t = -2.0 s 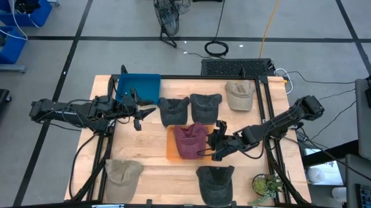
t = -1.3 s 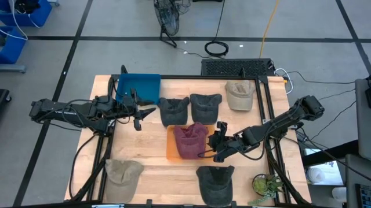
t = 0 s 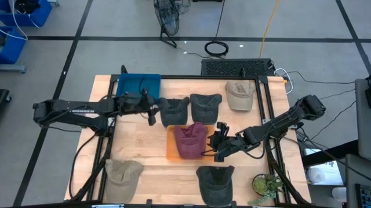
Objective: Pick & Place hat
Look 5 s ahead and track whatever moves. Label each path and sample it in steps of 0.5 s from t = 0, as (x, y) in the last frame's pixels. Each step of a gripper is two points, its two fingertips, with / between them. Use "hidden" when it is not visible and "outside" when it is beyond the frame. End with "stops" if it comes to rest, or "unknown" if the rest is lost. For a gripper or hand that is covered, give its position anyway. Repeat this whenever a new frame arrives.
dark gray baseball cap: (174, 111) (174, 111) (174, 111) (174, 111) (174, 111) (175, 110) (176, 109) (173, 98) (158, 90) (145, 84) (140, 83)
robot's left gripper: (164, 102)/(166, 107) (168, 106)/(169, 111) (169, 107)/(169, 110) (169, 107)/(170, 113) (170, 109)/(170, 114) (171, 109)/(171, 113) (172, 110)/(172, 110) (170, 101)/(170, 101) (155, 94)/(155, 94) (145, 86)/(145, 86) (138, 87)/(138, 87)
robot's right gripper: (206, 143)/(207, 138) (203, 149)/(203, 143) (204, 150)/(204, 145) (205, 149)/(205, 144) (204, 148)/(205, 143) (204, 148)/(205, 143) (205, 148)/(205, 143) (205, 148)/(205, 143) (205, 148)/(205, 143) (205, 148)/(205, 143) (205, 145)/(205, 140)

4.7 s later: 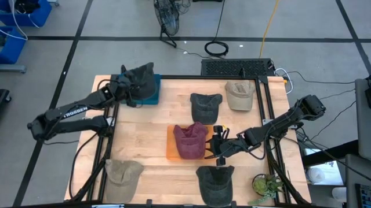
dark gray baseball cap: (140, 82) (140, 84) (140, 85) (140, 86) (139, 86) (139, 86) (136, 86) (133, 86) stops
robot's left gripper: (141, 85)/(141, 85) (138, 87)/(138, 87) (138, 82)/(138, 85) (136, 77)/(138, 84) (147, 92)/(152, 99) (139, 92)/(146, 97) (141, 90)/(148, 95) (132, 88)/(139, 93) (136, 83)/(142, 89) (136, 80)/(140, 85) (135, 89)/(136, 92)
robot's right gripper: (205, 148)/(205, 143) (205, 142)/(205, 137) (205, 143)/(205, 138) (205, 144)/(206, 139) (205, 144)/(205, 139) (203, 149)/(203, 144) (203, 149)/(203, 144) (204, 149)/(205, 144) (204, 149)/(204, 144) (203, 146)/(203, 141) (200, 138)/(200, 133)

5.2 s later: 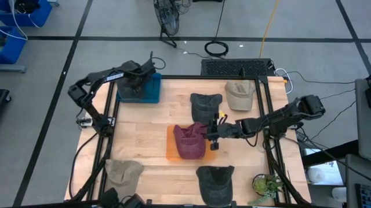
dark gray baseball cap: (131, 86) (131, 84) (132, 84) (137, 85) (140, 86) (137, 85) stops
robot's left gripper: (131, 84)/(134, 89) (131, 80)/(136, 87) (136, 84)/(136, 85) (140, 83)/(140, 84) (143, 85)/(143, 85) (140, 83)/(140, 83) (139, 80)/(140, 84) (147, 82)/(149, 85) (159, 85)/(160, 86) (156, 87)/(156, 88) (151, 83)/(152, 85)
robot's right gripper: (200, 132)/(200, 127) (198, 124)/(198, 119) (198, 125)/(198, 120) (198, 127)/(199, 122) (200, 131)/(200, 126) (200, 131)/(200, 126) (200, 131)/(200, 126) (199, 131)/(200, 126) (201, 119)/(202, 115) (204, 99)/(206, 95) (210, 98)/(212, 95)

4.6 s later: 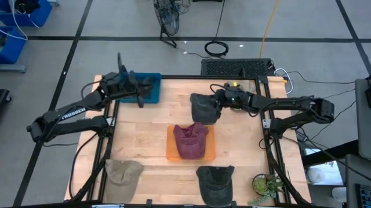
dark gray baseball cap: (206, 108) (206, 108) (206, 108) (205, 108) (204, 107) (202, 106) (194, 99) (187, 102) (185, 106) (182, 111) (182, 112)
robot's left gripper: (155, 85)/(155, 86) (152, 84)/(152, 86) (156, 86)/(157, 93) (157, 85)/(158, 92) (157, 85)/(158, 91) (162, 85)/(163, 92) (169, 87)/(170, 94) (170, 90)/(171, 98) (172, 96)/(173, 105) (180, 102)/(180, 112) (180, 103)/(180, 113)
robot's right gripper: (207, 100)/(209, 96) (209, 100)/(211, 97) (205, 108)/(206, 105) (206, 108)/(207, 104) (206, 108)/(206, 105) (204, 104)/(204, 104) (197, 98)/(197, 98) (191, 100)/(191, 100) (188, 107)/(188, 107) (185, 109)/(185, 109) (185, 109)/(185, 109)

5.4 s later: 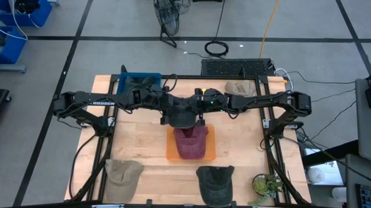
dark gray baseball cap: (182, 112) (175, 107) (169, 102) (157, 96) (148, 92) (142, 87) stops
robot's left gripper: (180, 105)/(180, 111) (180, 109)/(180, 109) (174, 104)/(174, 104) (157, 96)/(157, 96) (147, 92)/(147, 92) (141, 86)/(141, 86) (142, 87)/(142, 88) (141, 82)/(142, 85) (149, 94)/(150, 99) (149, 102)/(150, 107) (148, 97)/(150, 108)
robot's right gripper: (185, 108)/(185, 108) (184, 108)/(184, 108) (184, 108)/(184, 107) (184, 109)/(184, 106) (191, 114)/(191, 111) (192, 117)/(192, 114) stops

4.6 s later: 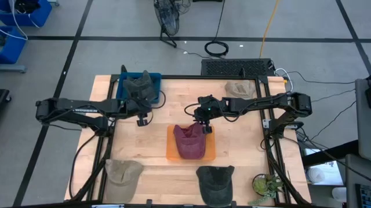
dark gray baseball cap: (140, 87) (140, 87) (140, 87) (138, 87) (138, 87) (138, 87) (137, 84) (141, 84) (136, 84) stops
robot's left gripper: (148, 103)/(149, 109) (146, 95)/(149, 106) (146, 96)/(149, 105) (144, 94)/(147, 102) (144, 93)/(146, 100) (143, 94)/(144, 97) (139, 87)/(140, 88) (140, 85)/(141, 85) (133, 86)/(134, 87) stops

